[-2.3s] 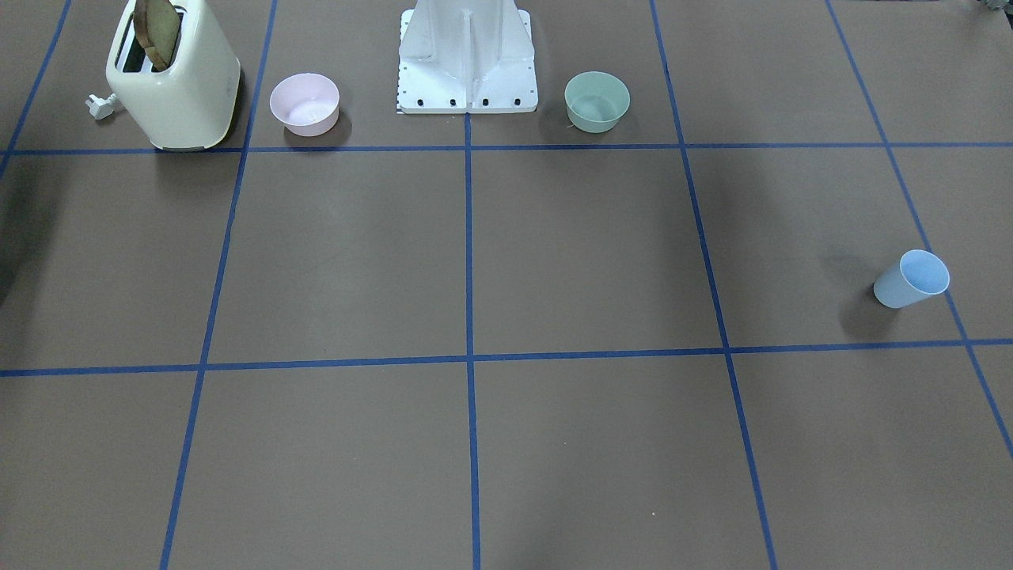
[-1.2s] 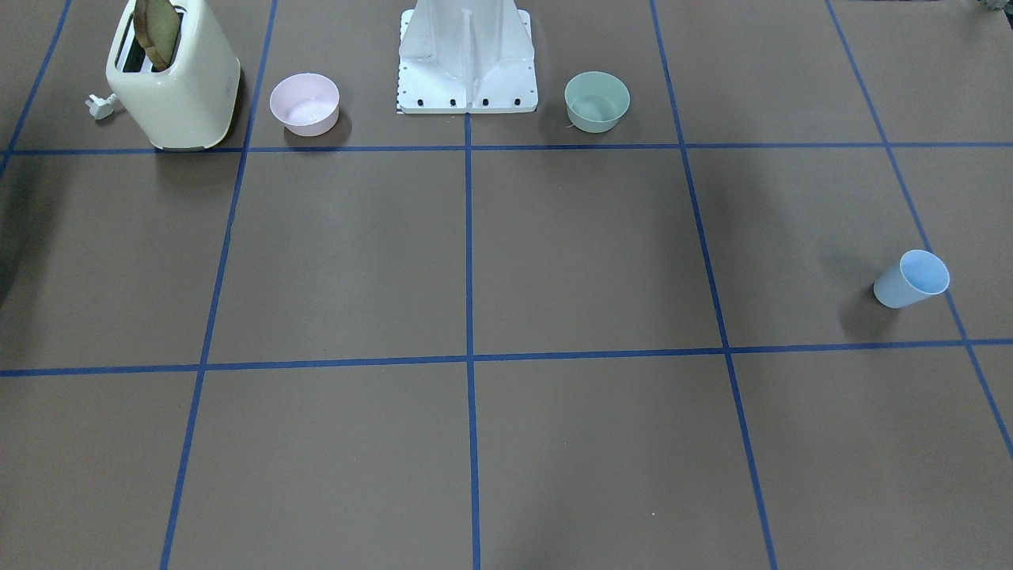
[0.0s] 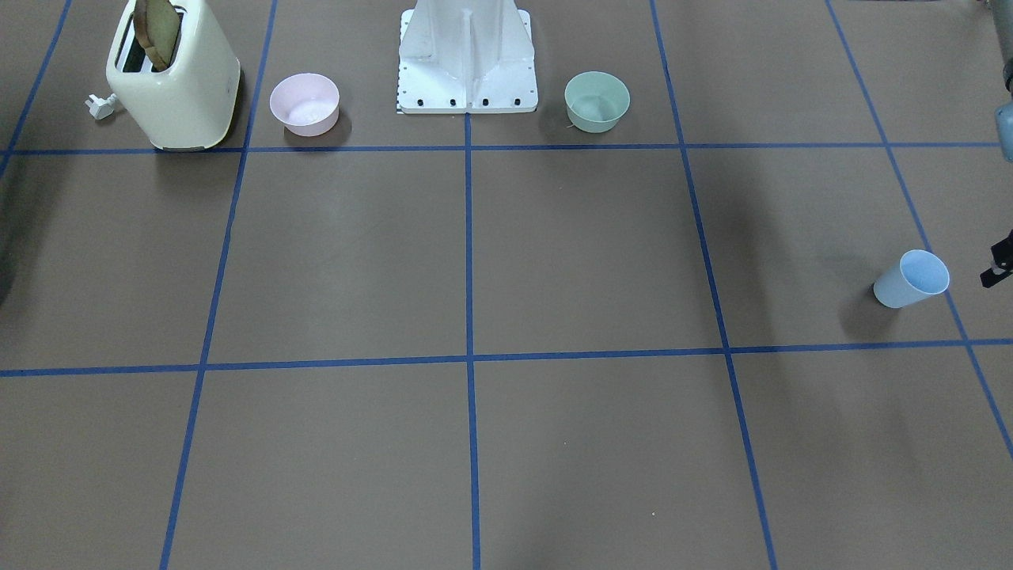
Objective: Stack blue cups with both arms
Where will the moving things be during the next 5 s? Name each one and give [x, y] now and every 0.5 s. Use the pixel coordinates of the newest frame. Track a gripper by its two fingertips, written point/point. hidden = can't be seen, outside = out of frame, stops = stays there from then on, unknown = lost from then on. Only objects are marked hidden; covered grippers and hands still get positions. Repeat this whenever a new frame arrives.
light blue cup: [912, 279] [912, 279] [912, 279] [912, 279] [911, 279] [908, 279] [906, 279] [891, 272] [869, 258] [847, 236] [801, 228]
robot's left gripper: outside/[988, 282] outside/[966, 295] [1000, 307]/[943, 290] [983, 298]/[928, 281] [974, 294]/[921, 277] [962, 294]/[915, 279] [930, 291]/[919, 287] [910, 291]/[908, 291] [887, 267]/[885, 266] [866, 243]/[864, 243] [814, 240]/[813, 240]

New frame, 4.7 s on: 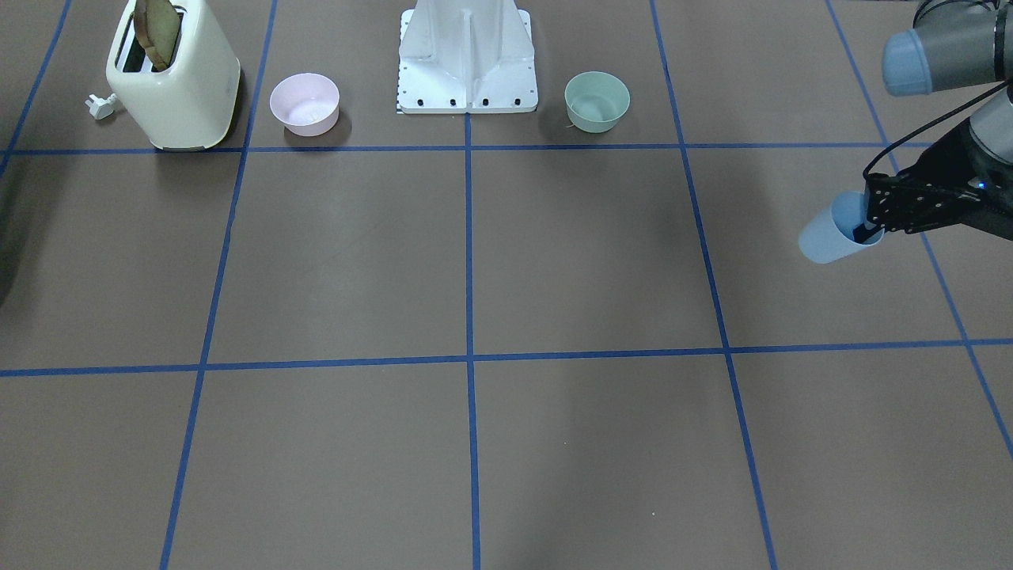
light blue cup: [839, 228] [780, 228] [719, 225] [658, 221] [599, 221] [542, 228] [484, 234] [478, 243] [475, 244] stops
light blue cup: hidden hidden hidden hidden hidden hidden hidden [0, 331] [4, 330] [8, 329] [69, 313]
robot's left gripper: [853, 240]/[851, 239] [796, 241]/[794, 240] [745, 238]/[743, 238] [685, 234]/[684, 233] [570, 224]/[568, 224] [506, 230]/[504, 230] [505, 244]/[503, 243] [500, 248]/[498, 248] [495, 248]/[494, 248] [503, 244]/[476, 242] [549, 241]/[492, 230]
robot's right gripper: outside outside outside outside outside outside outside outside outside outside [18, 297]/[16, 297]

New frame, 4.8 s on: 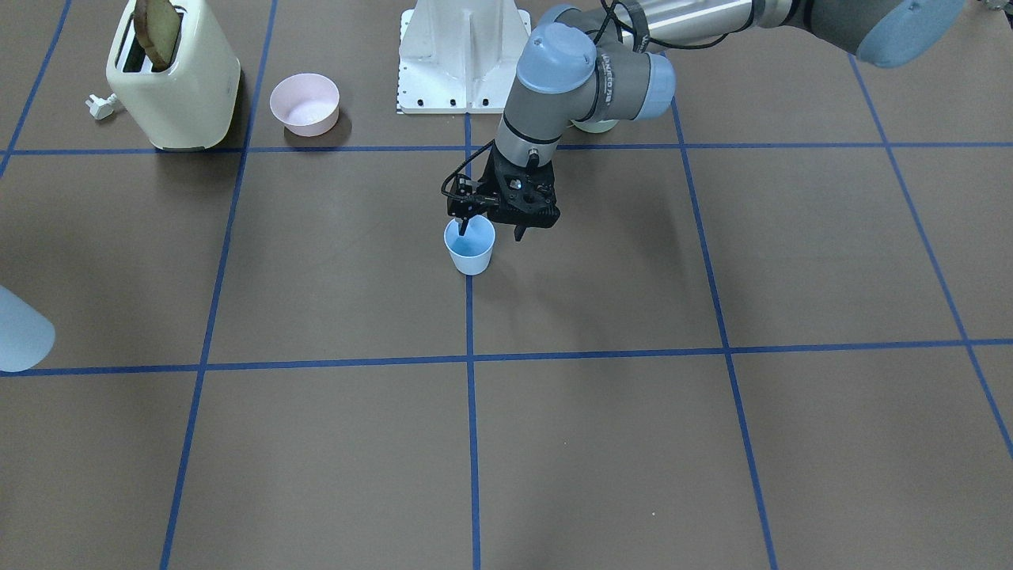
light blue cup: [11, 328] [166, 289] [321, 250] [411, 224] [442, 211] [457, 207] [461, 208] [466, 210] [468, 215] [469, 220] [471, 223]
robot's left gripper: [520, 237]/[465, 229] [658, 263]/[599, 245] [852, 286]/[790, 262] [961, 286]/[898, 262] [972, 280]/[911, 256] stops
robot's right gripper: outside [152, 265]/[149, 265] [314, 234]/[312, 234] [397, 212]/[395, 212] [424, 197]/[422, 197] [434, 197]/[432, 197] [439, 196]/[438, 195] [437, 201]/[435, 201] [438, 210]/[436, 210] [443, 212]/[442, 212] [447, 215]/[445, 214]

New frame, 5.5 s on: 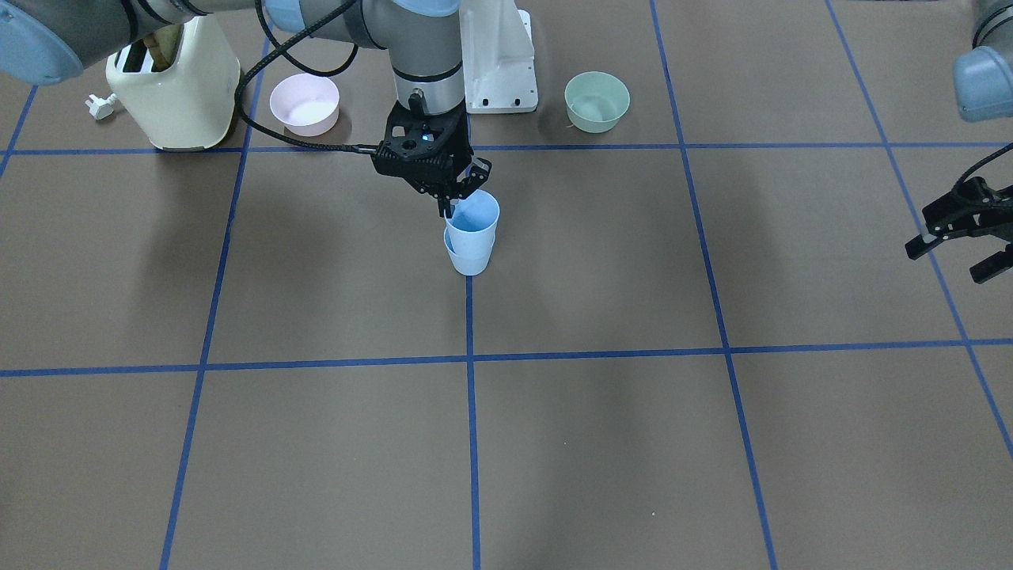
robot's left gripper: [971, 277]/[911, 254] [971, 277]/[911, 254] [971, 278]/[910, 255] [970, 278]/[910, 256] [972, 277]/[912, 255] [1001, 284]/[938, 260] outside outside outside outside outside
robot's right gripper: [445, 215]/[444, 215] [444, 216]/[443, 215] [458, 215]/[432, 213] [469, 214]/[407, 210] [335, 261]/[261, 263] [102, 298]/[13, 309] outside outside outside outside outside

